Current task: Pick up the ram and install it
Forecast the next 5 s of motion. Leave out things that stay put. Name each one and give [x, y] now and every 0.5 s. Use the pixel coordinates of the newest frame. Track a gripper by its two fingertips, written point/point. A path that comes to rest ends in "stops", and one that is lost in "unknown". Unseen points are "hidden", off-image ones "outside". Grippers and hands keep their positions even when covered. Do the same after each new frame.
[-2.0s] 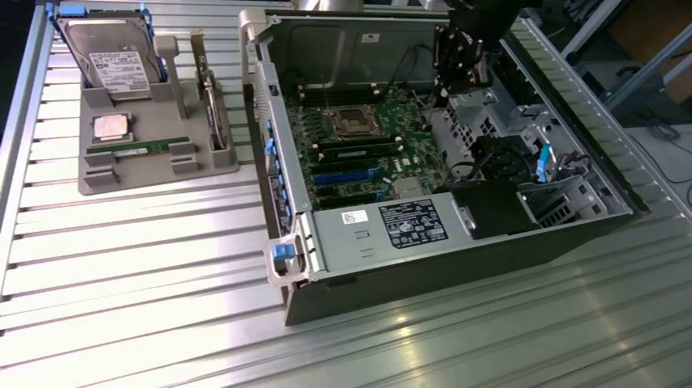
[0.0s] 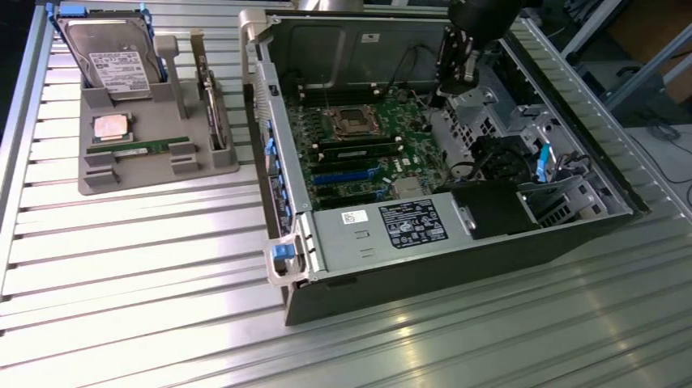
black robot gripper: [434, 105]/[439, 107] [433, 105]/[438, 107] [432, 105]/[437, 107] [431, 104]/[435, 107] [430, 103]/[434, 107] [430, 103]/[432, 106] [429, 102]/[430, 106] stops

